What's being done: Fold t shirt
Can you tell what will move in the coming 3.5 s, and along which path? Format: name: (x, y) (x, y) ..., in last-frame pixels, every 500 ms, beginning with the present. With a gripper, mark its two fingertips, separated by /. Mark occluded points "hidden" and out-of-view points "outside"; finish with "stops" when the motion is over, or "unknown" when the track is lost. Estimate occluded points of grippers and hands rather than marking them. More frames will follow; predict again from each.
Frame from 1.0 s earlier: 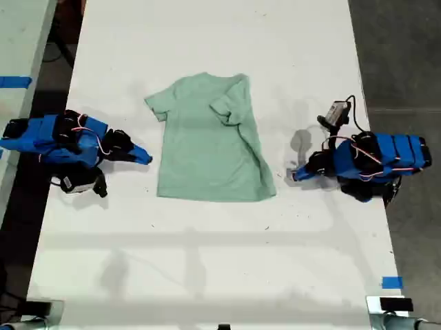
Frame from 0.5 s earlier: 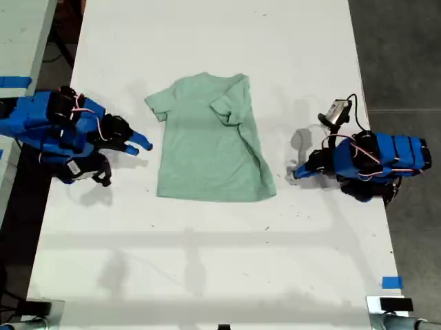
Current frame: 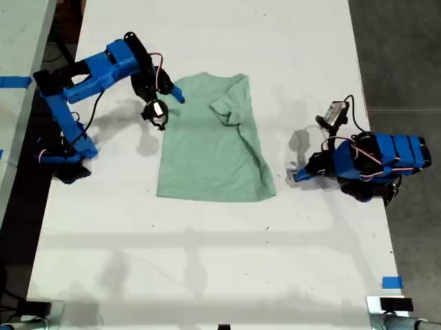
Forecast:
robot's left gripper: (159, 105)/(177, 103) (154, 114)/(168, 114) (163, 105)/(164, 105) (199, 117)/(211, 119) (183, 93)/(198, 93) (139, 155)/(141, 154) (147, 175)/(148, 174) (150, 160)/(150, 160)

